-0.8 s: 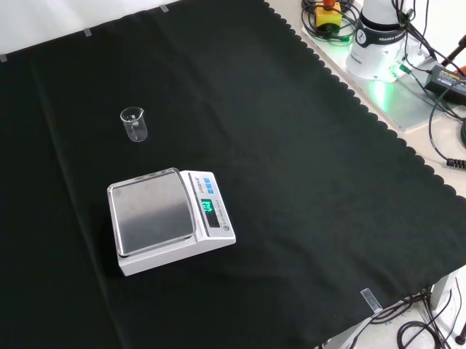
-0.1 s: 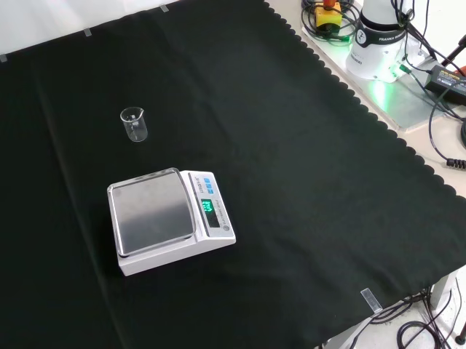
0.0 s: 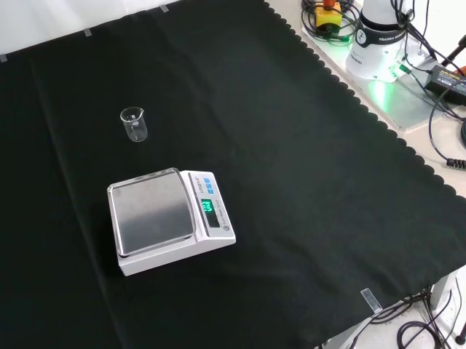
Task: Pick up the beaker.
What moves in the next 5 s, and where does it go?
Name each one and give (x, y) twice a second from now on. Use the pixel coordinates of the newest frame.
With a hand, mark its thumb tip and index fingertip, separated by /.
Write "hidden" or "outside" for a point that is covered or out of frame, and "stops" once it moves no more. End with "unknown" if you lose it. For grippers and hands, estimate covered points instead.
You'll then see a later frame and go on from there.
white and black robot hand: outside outside outside outside (165, 23)/(115, 10) (157, 38)/(108, 27) (150, 62)/(102, 55) (151, 77)/(105, 71) (152, 92)/(107, 86) (151, 106)/(109, 100) (147, 114)/(105, 107)

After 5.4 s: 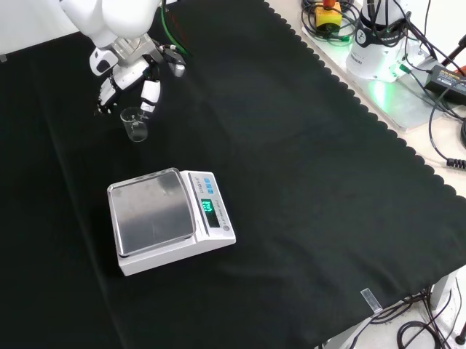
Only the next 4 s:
small clear glass beaker: (135, 124) (135, 124) (135, 124) (134, 124) (133, 127) (133, 128) (135, 128) (135, 122) (133, 113)
white and black robot hand: (143, 121)/(102, 112) (146, 126)/(108, 122) (147, 127)/(114, 124) (144, 124)/(114, 122) (142, 121)/(115, 119) (144, 128)/(117, 129) (147, 134)/(121, 135) (146, 128)/(119, 129) (143, 120)/(116, 119)

